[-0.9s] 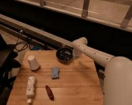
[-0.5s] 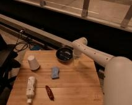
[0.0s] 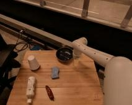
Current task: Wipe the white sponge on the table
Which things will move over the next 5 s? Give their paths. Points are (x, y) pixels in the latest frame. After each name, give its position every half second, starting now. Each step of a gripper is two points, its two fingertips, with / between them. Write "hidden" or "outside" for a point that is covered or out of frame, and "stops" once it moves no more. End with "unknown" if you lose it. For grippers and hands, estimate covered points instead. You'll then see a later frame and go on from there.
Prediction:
robot's right gripper: (75, 67)/(74, 56) (75, 67)/(74, 56) (75, 67)/(74, 56) (71, 67)/(70, 57) (68, 68)/(66, 58) (66, 68)/(64, 58) (65, 69)/(62, 59) (64, 70)/(61, 59) (63, 71)/(60, 60) (62, 72)/(59, 62) (61, 73)/(58, 63)

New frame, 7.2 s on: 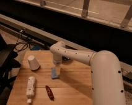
blue-gray sponge: (55, 73) (55, 73) (55, 73) (55, 74) (57, 77) (57, 77) (57, 77) (57, 77) (56, 77) (55, 78) (57, 79)
robot's right gripper: (58, 75)/(55, 65) (57, 76)/(53, 66) (56, 75)/(54, 67) (56, 74)/(54, 68) (57, 72)/(56, 70) (60, 73)/(59, 69) (58, 76)/(55, 65) (57, 78)/(53, 67) (59, 81)/(55, 70) (58, 79)/(56, 72) (59, 77)/(58, 74)

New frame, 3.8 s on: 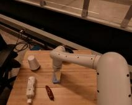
blue-gray sponge: (57, 77) (56, 77) (56, 78) (58, 80) (60, 80) (61, 79) (62, 78) (62, 77) (63, 76) (64, 76) (65, 75)
robot's right gripper: (58, 80)/(54, 69) (60, 80)/(57, 71) (59, 78)/(57, 73) (60, 76)/(60, 75) (61, 76)/(61, 75) (63, 74)/(62, 73) (64, 72)/(63, 71) (66, 71)/(65, 70) (67, 70)/(67, 69) stops

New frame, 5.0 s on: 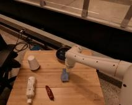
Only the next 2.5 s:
robot's right gripper: (67, 70)/(67, 69) (66, 70)/(66, 69) (66, 70)/(65, 69) (65, 70)/(65, 69) (64, 71)/(64, 70) (70, 69)/(70, 68)

